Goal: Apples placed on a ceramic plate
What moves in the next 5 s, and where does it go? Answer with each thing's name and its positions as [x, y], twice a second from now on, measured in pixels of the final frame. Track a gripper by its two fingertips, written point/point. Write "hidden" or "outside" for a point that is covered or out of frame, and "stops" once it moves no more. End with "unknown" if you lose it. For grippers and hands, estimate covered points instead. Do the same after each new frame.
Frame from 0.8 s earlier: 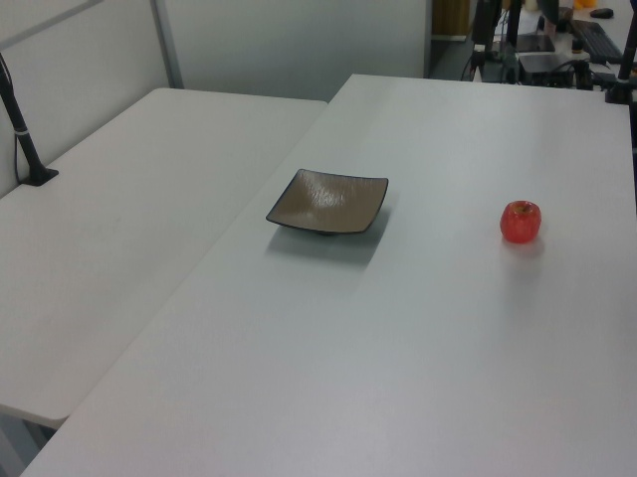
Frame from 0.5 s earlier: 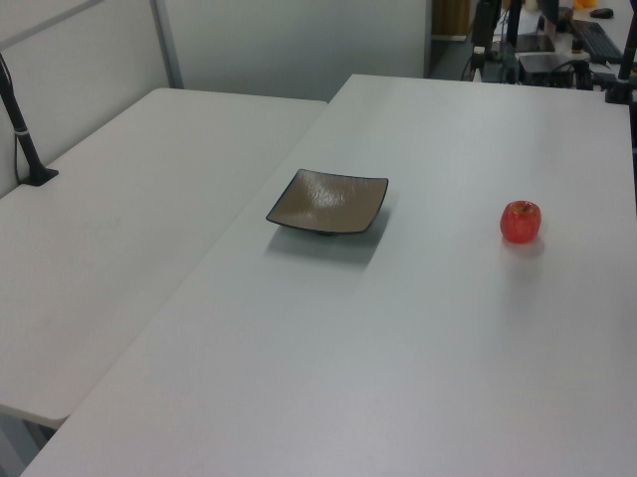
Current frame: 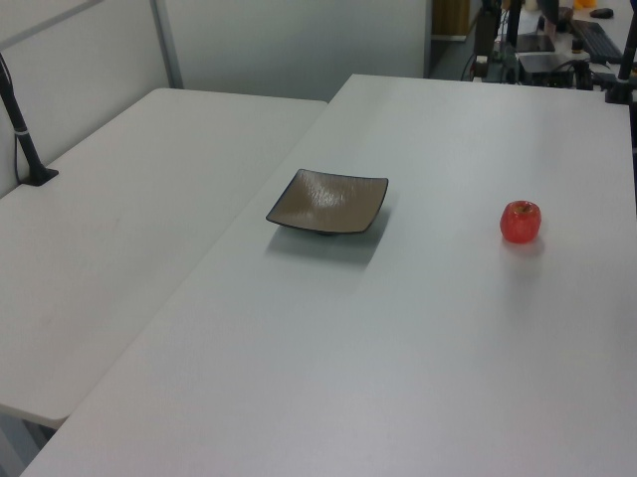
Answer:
red apple: [521, 222] [521, 222] [521, 222] [521, 222] [521, 222] [521, 222] [521, 222] [518, 198] [512, 139] [482, 114] [420, 125]
gripper: [486, 62]/[480, 77] [516, 98]/[518, 116] [531, 141]/[538, 164] [526, 178]/[535, 204] [516, 202]/[526, 228] [517, 212]/[530, 239] [519, 218]/[530, 240] [518, 202]/[527, 224] [514, 133]/[520, 151] [493, 114]/[497, 131] [423, 122]/[423, 140]

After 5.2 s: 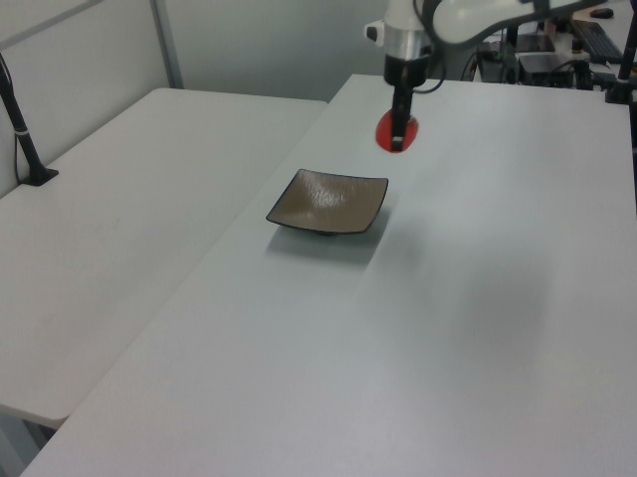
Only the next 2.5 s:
red apple: [396, 131] [353, 170] [335, 196] [334, 201] [339, 204] [340, 205]
gripper: [398, 133]/[394, 151] [357, 169]/[348, 187] [340, 195]/[329, 213] [339, 194]/[327, 218] [332, 166]/[318, 188] [393, 98]/[379, 119]

